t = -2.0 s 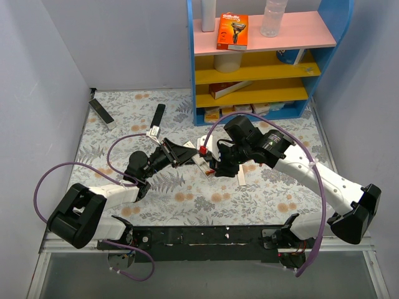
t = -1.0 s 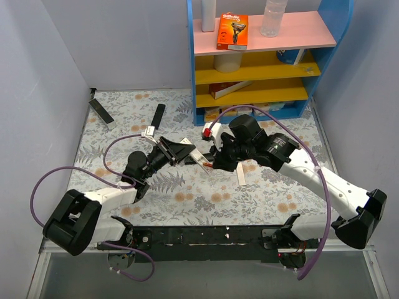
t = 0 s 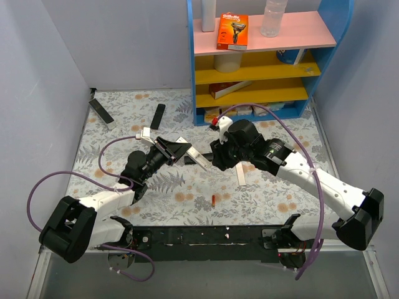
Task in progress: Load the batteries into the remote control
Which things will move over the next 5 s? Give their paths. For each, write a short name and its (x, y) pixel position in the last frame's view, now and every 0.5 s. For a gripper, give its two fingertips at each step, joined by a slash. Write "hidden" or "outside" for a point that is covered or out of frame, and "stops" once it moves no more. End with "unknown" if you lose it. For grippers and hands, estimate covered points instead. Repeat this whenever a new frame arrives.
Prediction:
white remote control: (194, 154) (187, 163) (180, 174) (181, 177) (180, 179) (177, 179) (174, 178) (174, 178) (172, 177) (170, 177) (182, 182)
red battery: (213, 201) (214, 201) (214, 201) (211, 197) (205, 193) (210, 197) (223, 207) (237, 217) (240, 222) (236, 216) hidden
robot's left gripper: (189, 146)/(190, 144) (182, 155)/(184, 154) (176, 165)/(178, 164) (176, 170)/(178, 169) (176, 172)/(178, 171) (169, 170)/(172, 168) (168, 170)/(171, 168) (170, 170)/(173, 168) (166, 166)/(169, 165) (164, 168)/(167, 166) (179, 174)/(181, 173)
robot's right gripper: (213, 162)/(220, 156) (224, 176)/(233, 173) (215, 199)/(223, 196) (215, 199)/(222, 197) (209, 191)/(217, 189) (200, 188)/(211, 186) (201, 189)/(213, 187) (235, 211)/(251, 213) (238, 222)/(241, 223) (234, 213)/(234, 213) (224, 187)/(224, 187)

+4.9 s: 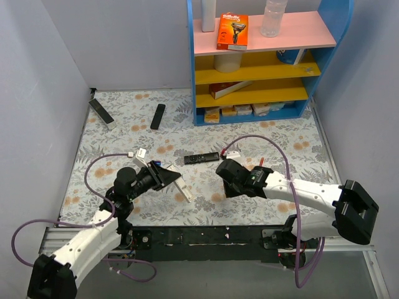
white remote control: (181, 183) (189, 175) (193, 166) (193, 162) stops
robot's left gripper: (178, 175)/(180, 173) (188, 166)/(190, 165) (191, 155)/(192, 155) (191, 153)/(192, 152) stops
robot's right gripper: (227, 191)/(227, 191) (205, 171)/(205, 171) (198, 169)/(198, 169) (199, 168)/(199, 168) (199, 169)/(199, 169) (199, 170)/(200, 169) (199, 171)/(201, 170) (199, 172)/(201, 170) (198, 173)/(203, 169) (197, 174)/(204, 167) (197, 170)/(205, 161)

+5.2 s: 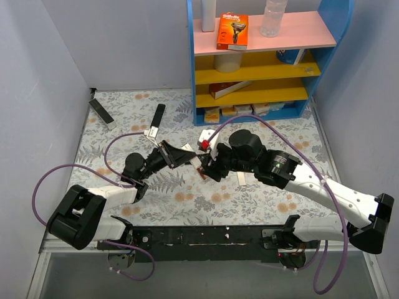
robot's right gripper: (200, 171)/(205, 159) (201, 175)/(200, 167) (200, 176)/(199, 169) (198, 177)/(197, 171) (197, 177)/(197, 173) (198, 177)/(197, 174) (197, 175)/(197, 171) (198, 177)/(198, 166) stops

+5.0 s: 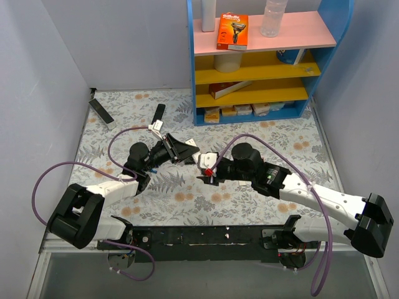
white remote control: (198, 158) (198, 156) (197, 157) (196, 158) (195, 157) (192, 161) (190, 168) (189, 170) (189, 170) (190, 169) (191, 167)
red battery: hidden hidden hidden hidden (199, 164) (197, 170) (195, 177) (193, 180) (193, 180) (194, 179) (196, 177)
robot's left gripper: (198, 149)/(199, 147) (197, 148)/(198, 146) (194, 149)/(195, 147) (193, 150)/(194, 147) (192, 147)/(193, 145) (189, 156)/(190, 154) (187, 158)/(189, 157) (187, 160)/(189, 160) (187, 160)/(189, 160) (187, 160)/(189, 160) (190, 158)/(191, 157)
robot's right gripper: (197, 177)/(198, 165) (196, 177)/(198, 163) (197, 176)/(199, 162) (196, 178)/(198, 164) (196, 176)/(201, 162) (209, 153)/(225, 138) (254, 159)/(267, 160) (261, 162)/(265, 163) (260, 165)/(263, 165) (262, 164)/(263, 164) (245, 157)/(246, 157)

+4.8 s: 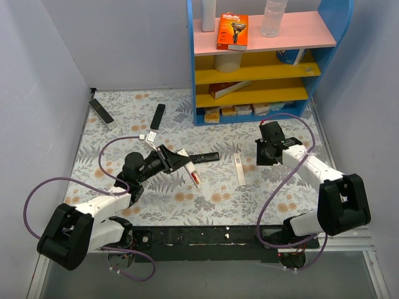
white remote control: (191, 168) (193, 166) (195, 162) (196, 160) (196, 160) (197, 161) (198, 163) (198, 163) (198, 162) stops
red battery: (195, 178) (198, 175) (200, 172) (201, 170) (201, 170) (202, 171) (203, 173) (203, 172) (203, 171) stops
red battery: hidden (215, 159) (204, 168) (204, 169) (204, 169) (206, 170) (208, 173) (208, 172) (207, 171) stops
robot's left gripper: (189, 159)/(191, 158) (191, 156)/(193, 156) (194, 153)/(195, 152) (195, 152)/(196, 151) stops
robot's right gripper: (258, 163)/(259, 163) (218, 163)/(219, 163) (208, 173)/(209, 172) (208, 173)/(208, 172) (206, 173)/(209, 171) (206, 172)/(210, 169) (203, 162)/(208, 157) (216, 180)/(216, 173) (212, 178)/(212, 174) (209, 176)/(209, 172) (208, 173)/(208, 169)

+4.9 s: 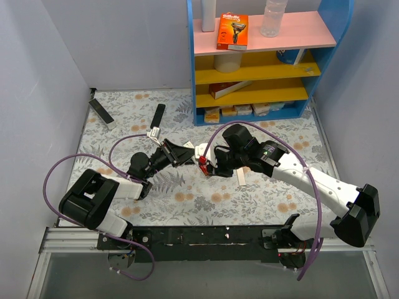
white remote control: (198, 159) (198, 159) (198, 159) (198, 159) (196, 159) (194, 157) (194, 156) (194, 156) (192, 159) (192, 162) (191, 164)
red battery: (203, 169) (203, 169) (203, 169) (203, 169) (201, 168) (199, 167) (199, 165) (199, 165) (197, 169) (197, 172) (196, 174)
robot's left gripper: (197, 151)/(197, 150) (197, 151)/(197, 150) (197, 151)/(197, 150) (197, 151)/(197, 150) (195, 151)/(196, 149) (194, 149)/(195, 147) (191, 147)/(192, 145) (191, 146)/(193, 145) (188, 150)/(190, 149) (189, 154)/(191, 153) (189, 155)/(191, 154)
robot's right gripper: (208, 174)/(208, 170) (210, 173)/(210, 168) (210, 174)/(210, 169) (210, 172)/(210, 171) (208, 172)/(208, 172) (206, 171)/(206, 171) (203, 170)/(205, 166) (211, 160)/(218, 152) (223, 162)/(235, 156) (228, 166)/(242, 162) (234, 173)/(250, 171)

